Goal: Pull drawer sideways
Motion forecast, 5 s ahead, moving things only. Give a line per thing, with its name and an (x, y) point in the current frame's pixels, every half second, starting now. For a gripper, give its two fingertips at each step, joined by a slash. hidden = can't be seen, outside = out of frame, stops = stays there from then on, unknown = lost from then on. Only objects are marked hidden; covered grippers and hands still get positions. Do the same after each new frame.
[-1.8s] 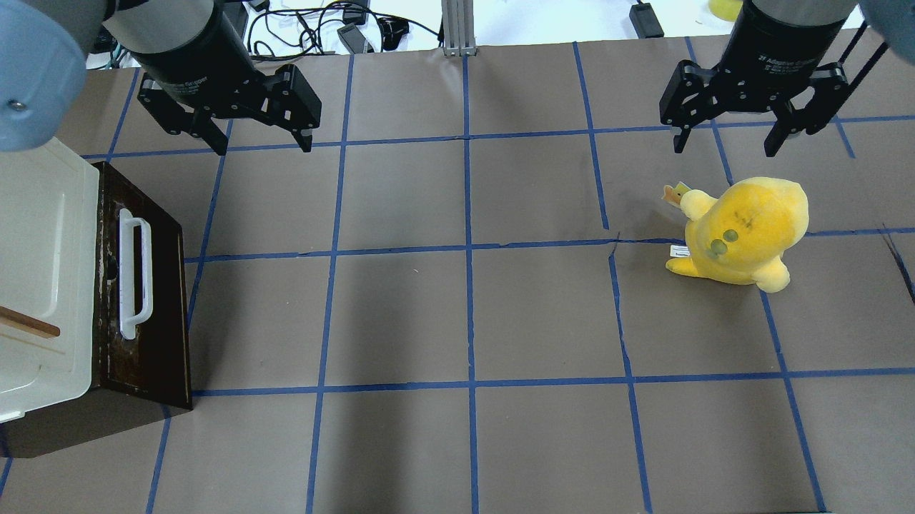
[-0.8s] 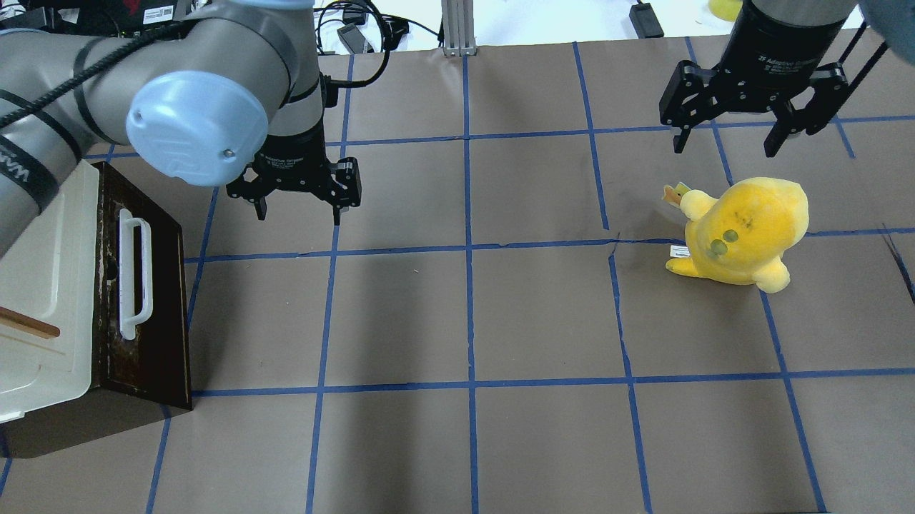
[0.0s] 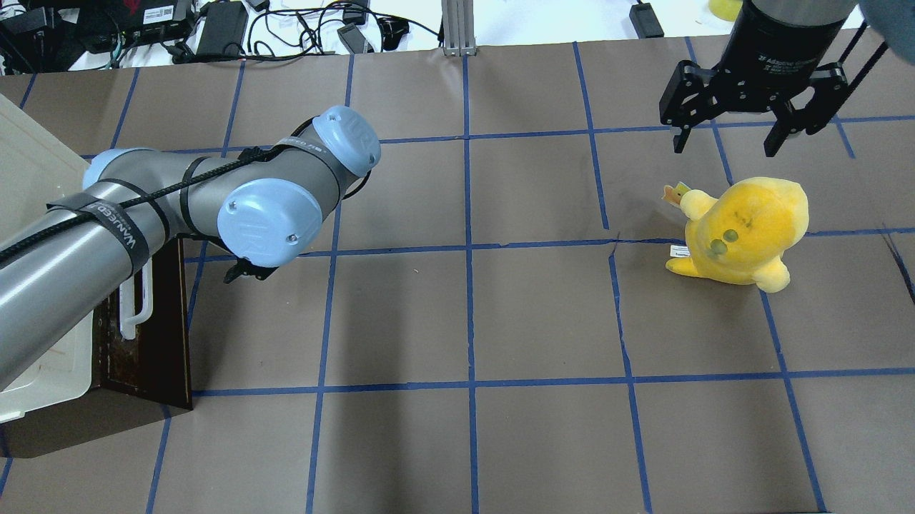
dark wooden drawer with white handle: (82, 287) (82, 287) (82, 287) (82, 287) (82, 287) (82, 287) (82, 287) (82, 287) (86, 285) (93, 282) (100, 281)
robot's left gripper: (165, 248)/(224, 277) (128, 252)/(181, 283) (135, 241)/(177, 276) (135, 244)/(166, 272) (130, 246)/(157, 272) (132, 251)/(153, 271) (134, 254)/(147, 266) (136, 255)/(147, 265) (139, 253)/(150, 263) (148, 250)/(158, 260) (154, 248)/(164, 258)

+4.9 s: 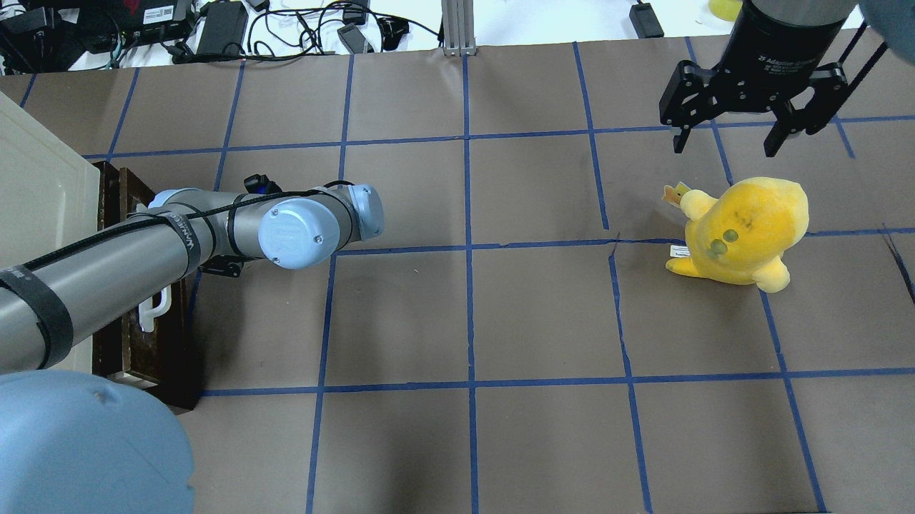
dark wooden drawer with white handle: (99, 281) (104, 280) (110, 278) (115, 277) (116, 277) (115, 276) (115, 276) (117, 276) (122, 276) stops
robot's left gripper: (153, 249)/(163, 259) (159, 247)/(169, 257) (166, 243)/(175, 254) (172, 241)/(181, 251) (172, 240)/(182, 251) (172, 240)/(182, 251) (170, 238)/(180, 249) (172, 239)/(181, 249) (179, 239)/(188, 249) (182, 239)/(191, 250) (188, 238)/(197, 249)

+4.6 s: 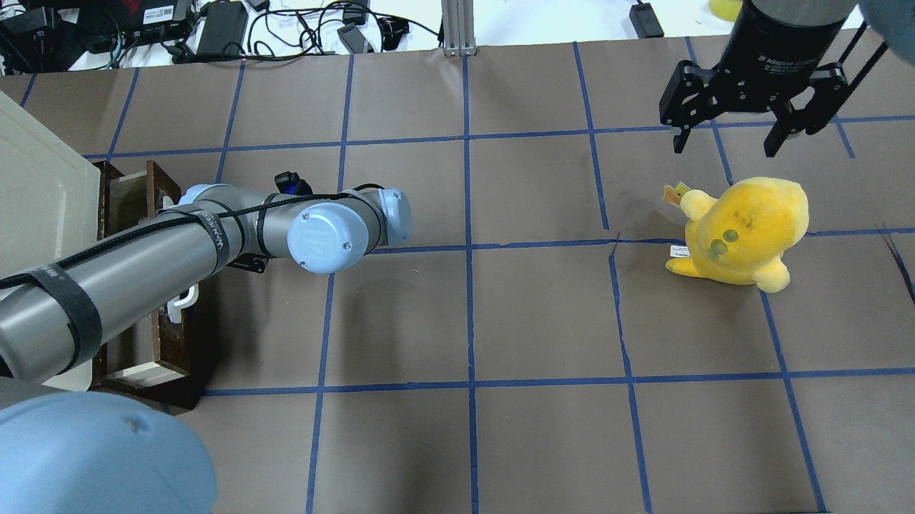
dark wooden drawer with white handle: (124, 276) (130, 276) (136, 276) (142, 275) (147, 273) (150, 272) (154, 271) stops
robot's left gripper: (184, 239)/(193, 250) (189, 238)/(198, 249) (195, 237)/(204, 248) (201, 235)/(210, 246) (206, 232)/(214, 243) (210, 230)/(218, 241) (213, 230)/(221, 241) (213, 220)/(224, 236) (209, 194)/(245, 234) (210, 177)/(269, 211) (224, 185)/(302, 189)

